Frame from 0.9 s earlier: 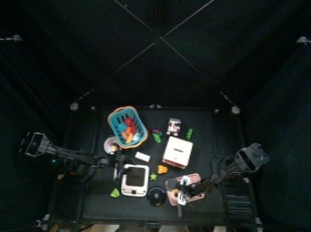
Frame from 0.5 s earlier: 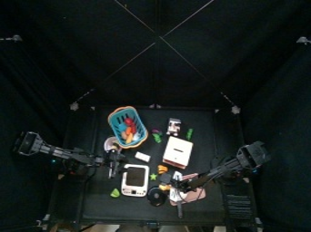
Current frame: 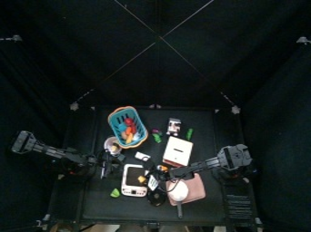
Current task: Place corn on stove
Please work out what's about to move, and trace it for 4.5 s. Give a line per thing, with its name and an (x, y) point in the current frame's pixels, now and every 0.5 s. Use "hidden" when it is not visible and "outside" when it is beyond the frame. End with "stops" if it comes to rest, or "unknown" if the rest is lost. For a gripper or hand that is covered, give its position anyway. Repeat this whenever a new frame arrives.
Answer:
yellow toy corn: (142, 180) (136, 176) (137, 172) (138, 169) (138, 170) stops
robot's left gripper: (121, 168) (120, 170) (120, 171) (119, 170) (119, 169) (118, 158) stops
robot's right gripper: (146, 181) (137, 179) (142, 172) (140, 167) (138, 174) stops

